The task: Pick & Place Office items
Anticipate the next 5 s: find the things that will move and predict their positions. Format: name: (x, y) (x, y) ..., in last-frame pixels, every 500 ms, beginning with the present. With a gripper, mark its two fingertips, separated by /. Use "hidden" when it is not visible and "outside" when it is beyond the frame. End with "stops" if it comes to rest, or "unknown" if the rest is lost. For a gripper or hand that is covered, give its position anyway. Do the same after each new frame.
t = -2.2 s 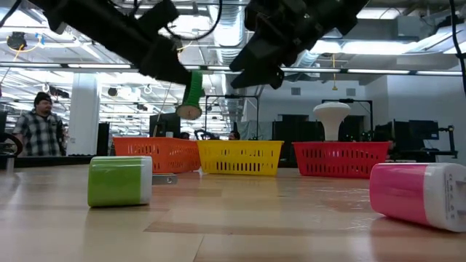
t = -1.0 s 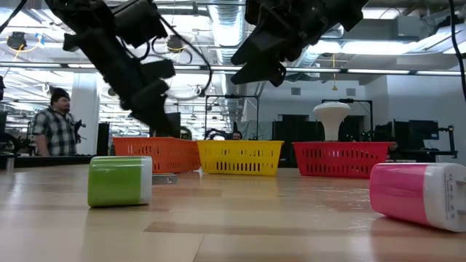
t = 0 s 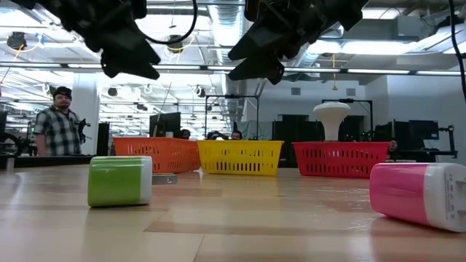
green USB wall charger: (122, 181) (122, 181) (122, 181) (122, 181) (124, 179) (139, 169) (185, 119) (216, 107) hidden hidden hidden
robot's left gripper: (159, 76)/(159, 64) (160, 57)/(147, 24) (160, 26)/outside (152, 137)/(137, 122) (137, 187)/(120, 193) (145, 192)/(139, 196) (206, 107)/(210, 102) (223, 113)/(227, 113) (221, 142)/(226, 142) (221, 145)/(228, 147) (227, 102)/(234, 99)
robot's right gripper: (229, 58)/(229, 76) (227, 55)/(228, 73) (227, 55)/(228, 73) (227, 57)/(228, 75) (227, 55)/(228, 74) (234, 65)/(234, 82) (288, 88)/(286, 101) (332, 73)/(326, 85) (359, 48)/(353, 62) (390, 64)/(395, 88) (403, 76)/(416, 116)

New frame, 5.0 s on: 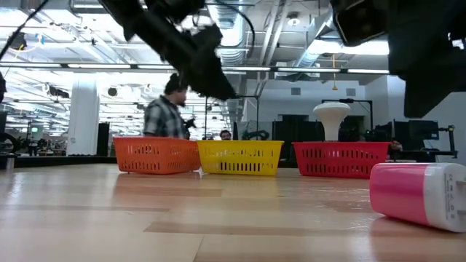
pink USB wall charger: (421, 196) (421, 196) (421, 196) (421, 196) (421, 196) (387, 194) (255, 186) (235, 185) stops
robot's left gripper: (227, 102)/(234, 99) (221, 48)/(227, 38) (219, 58)/(225, 50) (218, 60)/(224, 52) (218, 60)/(224, 52) (218, 60)/(224, 52) (218, 61)/(223, 53) (209, 70)/(214, 63) (189, 39)/(191, 26) (182, 21)/(182, 5) (177, 27)/(176, 11)
robot's right gripper: (403, 76)/(416, 116) (422, 50)/(447, 96) (427, 71)/(452, 107) outside (446, 89)/(459, 130) (437, 196)/(460, 205) (432, 222)/(444, 225) (352, 107)/(329, 142) (253, 102)/(222, 114) (217, 70)/(190, 90) (231, 155)/(200, 152)

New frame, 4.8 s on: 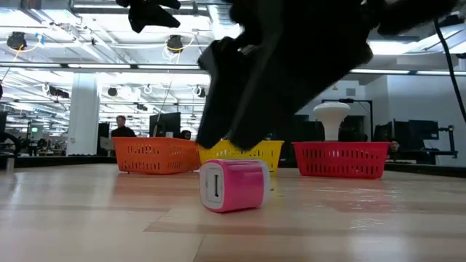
pink USB wall charger: (235, 185) (235, 185) (237, 186) (237, 182) (241, 179) (237, 139) (239, 119) (247, 127) hidden hidden hidden
robot's left gripper: (179, 25)/(178, 9) (176, 25)/(174, 9) (175, 20)/(171, 3) (172, 15)/outside (171, 13)/outside (158, 0)/outside (147, 11)/outside (151, 17)/(145, 0) (151, 17)/(145, 1) (129, 7)/outside (109, 25)/(99, 11)
robot's right gripper: (233, 142)/(202, 143) (235, 163)/(204, 158) (250, 202)/(218, 187) (230, 221)/(208, 205) (226, 230)/(211, 218) (229, 153)/(221, 151) (233, 111)/(230, 109) (241, 129)/(243, 128) (249, 118)/(250, 117) (257, 50)/(257, 54) (301, 14)/(299, 23)

